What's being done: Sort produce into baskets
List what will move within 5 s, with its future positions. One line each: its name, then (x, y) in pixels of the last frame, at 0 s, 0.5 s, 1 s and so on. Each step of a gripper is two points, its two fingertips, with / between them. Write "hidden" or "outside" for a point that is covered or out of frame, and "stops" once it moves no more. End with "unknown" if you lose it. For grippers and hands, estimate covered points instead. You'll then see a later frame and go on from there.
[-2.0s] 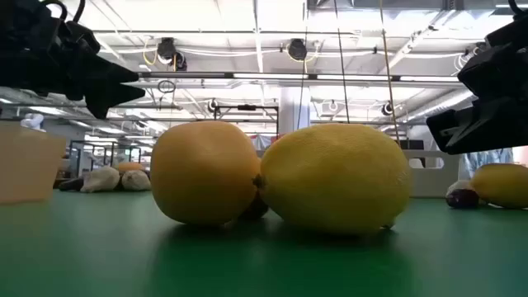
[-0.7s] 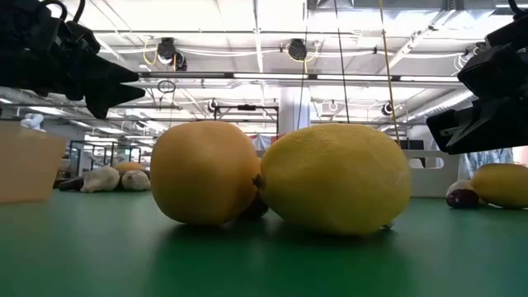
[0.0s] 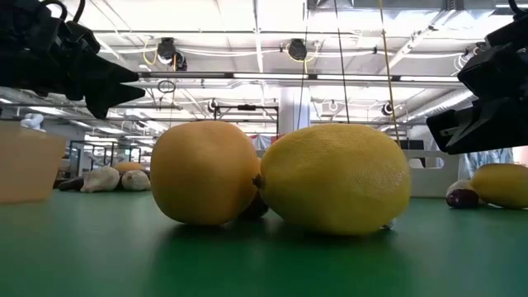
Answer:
robot's left gripper: (144, 94)/(136, 79) (144, 94)/(136, 79) (144, 94)/(136, 78) (144, 94)/(137, 76) (144, 85)/(136, 64) (168, 39)/(150, 12) outside outside (260, 72)/(182, 61) (268, 62)/(183, 52) (259, 71)/(170, 58)
robot's right gripper: (448, 151)/(448, 151) (448, 151)/(448, 151) (448, 151)/(448, 151) (430, 102)/(430, 102) (409, 63)/(409, 63) (380, 35)/(375, 42) outside outside/(384, 17) (399, 1)/(383, 20) (400, 5)/(384, 23) (392, 10)/(377, 27)

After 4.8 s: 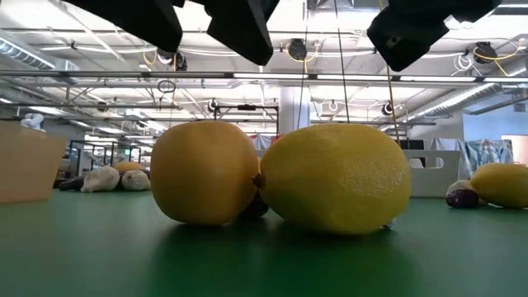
orange-yellow lemon: (205, 172) (205, 172) (197, 172) (174, 172) (156, 172) (157, 172) (158, 172) (158, 172) (158, 172) (159, 141) (90, 77)
robot's left gripper: (267, 60)/(177, 46) (255, 107)/(157, 97) (253, 159)/(158, 159) (228, 187)/(137, 183) (258, 155)/(171, 144) (256, 139)/(164, 116) (257, 121)/(150, 87) (216, 123)/(157, 89) (194, 191)/(133, 189) (187, 199)/(138, 204) (120, 83)/(84, 65)
robot's right gripper: (392, 9)/(377, 27) (394, 10)/(379, 28) (396, 17)/(381, 33) (397, 18)/(382, 35) (397, 18)/(382, 35) (397, 18)/(383, 35) (399, 21)/(384, 38) (402, 28)/(387, 44) (404, 33)/(388, 48) stops

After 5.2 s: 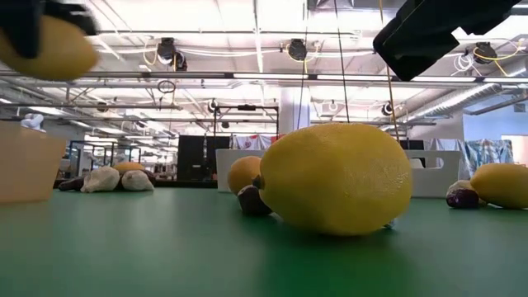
orange-yellow lemon: (44, 47) (0, 116) hidden hidden hidden hidden hidden hidden hidden hidden hidden
orange-yellow lemon: (130, 174) (130, 174) (130, 174) (130, 174) (130, 174) (130, 174) (130, 174) (129, 174) (129, 175) (130, 171) (106, 146)
robot's left gripper: (58, 81)/(29, 59) outside outside (53, 82)/(40, 50) (159, 94)/(171, 80) (133, 121)/(151, 124) (126, 141)/(148, 141) (122, 162)/(141, 165) (120, 172)/(138, 175) (124, 172)/(138, 174) (131, 132)/(145, 125)
robot's right gripper: (405, 33)/(390, 49) (406, 33)/(390, 48) (407, 35)/(391, 50) (405, 40)/(390, 54) (408, 35)/(395, 53) (387, 46)/(377, 59) (409, 45)/(396, 59) (412, 44)/(399, 58) (412, 44)/(399, 58) (412, 44)/(399, 58) (408, 37)/(395, 51)

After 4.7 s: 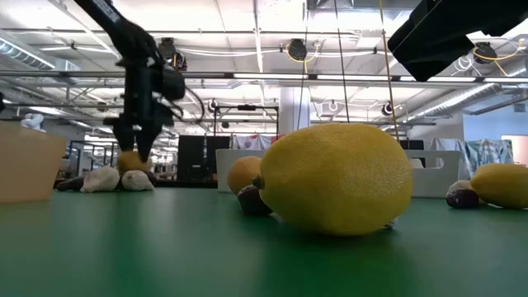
orange-yellow lemon: (134, 163) (82, 131) (31, 98) hidden hidden hidden hidden hidden hidden hidden hidden
robot's left gripper: (128, 159)/(142, 161) (125, 102)/(137, 86) (35, 96)/(34, 68) outside outside (54, 101)/(34, 63) (205, 89)/(199, 52) (271, 87)/(265, 52) (261, 97)/(251, 62) (259, 99)/(249, 65) (255, 103)/(244, 71)
robot's right gripper: (412, 44)/(398, 58) (406, 33)/(392, 48) (405, 33)/(392, 49) (399, 36)/(387, 50) (399, 36)/(387, 50) (399, 36)/(387, 50) (405, 54)/(395, 67) (474, 126)/(468, 129) (506, 149)/(487, 151) (511, 191)/(488, 185) (511, 197)/(495, 193)

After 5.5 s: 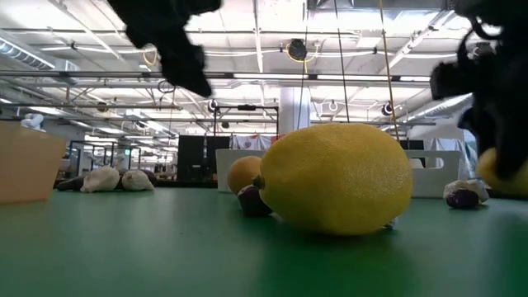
yellow lemon: (507, 172) (384, 73) (189, 18) (27, 37) (0, 74) hidden hidden hidden hidden hidden hidden
robot's left gripper: (212, 95)/(194, 60) (128, 88)/(117, 68) (122, 96)/(120, 94) (108, 99)/(116, 106) (106, 100)/(113, 108) (104, 101)/(111, 108) (109, 102)/(117, 108) (130, 108)/(144, 100) (184, 135)/(203, 114) (226, 153)/(251, 136) (235, 177)/(265, 161)
robot's right gripper: (501, 177)/(486, 179) (363, 49)/(348, 79) outside/(168, 9) outside outside outside (127, 70)/(144, 101) (248, 137)/(243, 144) (340, 108)/(311, 108) (417, 53)/(396, 63) (462, 91)/(437, 104)

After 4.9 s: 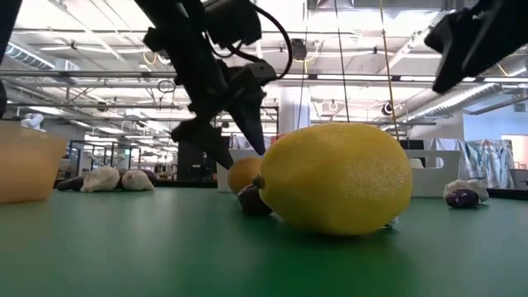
orange-yellow lemon: (251, 177) (252, 177) (253, 171) (239, 130) (128, 56) (0, 41) hidden hidden hidden hidden hidden
robot's left gripper: (234, 170)/(262, 155) (238, 184)/(268, 167) (239, 184)/(265, 167) (248, 138)/(269, 112) (139, 74)/(144, 42) outside outside outside outside outside (134, 18)/outside
robot's right gripper: (462, 79)/(436, 94) (463, 106)/(437, 118) (462, 105)/(436, 117) (457, 98)/(431, 113) (405, 44)/(387, 68) (382, 20)/(366, 48) (353, 28)/(345, 51) stops

